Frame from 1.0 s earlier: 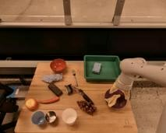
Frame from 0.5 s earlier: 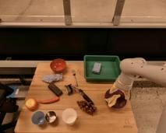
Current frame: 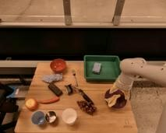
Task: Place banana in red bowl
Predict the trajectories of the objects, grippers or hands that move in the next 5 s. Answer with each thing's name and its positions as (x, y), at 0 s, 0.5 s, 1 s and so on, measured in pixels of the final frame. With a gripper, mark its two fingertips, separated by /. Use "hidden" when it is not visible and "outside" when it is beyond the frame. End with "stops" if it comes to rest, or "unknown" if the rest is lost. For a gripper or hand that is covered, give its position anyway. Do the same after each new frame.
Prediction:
peeled banana: (112, 100) (112, 100) (112, 100) (112, 100) (112, 100) (112, 100) (112, 100) (112, 100) (114, 102) (113, 102) (108, 96)
robot's right gripper: (112, 92)/(128, 97) (112, 92)/(128, 97) (112, 92)/(128, 97) (112, 92)/(128, 97) (112, 92)/(128, 97) (108, 92)/(123, 98) (110, 93)/(125, 99) (112, 95)/(125, 101) (117, 98)/(120, 100) (117, 97)/(118, 98) (113, 91)/(114, 91)

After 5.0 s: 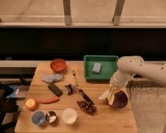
peeled banana: (108, 96) (99, 87) (83, 82) (83, 82) (82, 79) (70, 72) (61, 67) (59, 65) (60, 65) (59, 64) (58, 64)
robot's right gripper: (113, 91)/(114, 91) (103, 80)/(104, 80) (87, 75)/(89, 75) (87, 75)/(88, 75) (86, 73)/(87, 73) (75, 66)/(76, 66) (64, 60)/(65, 60) (61, 59)/(62, 58) (64, 59)/(65, 59) (62, 59)/(63, 58) (61, 60)/(63, 60)

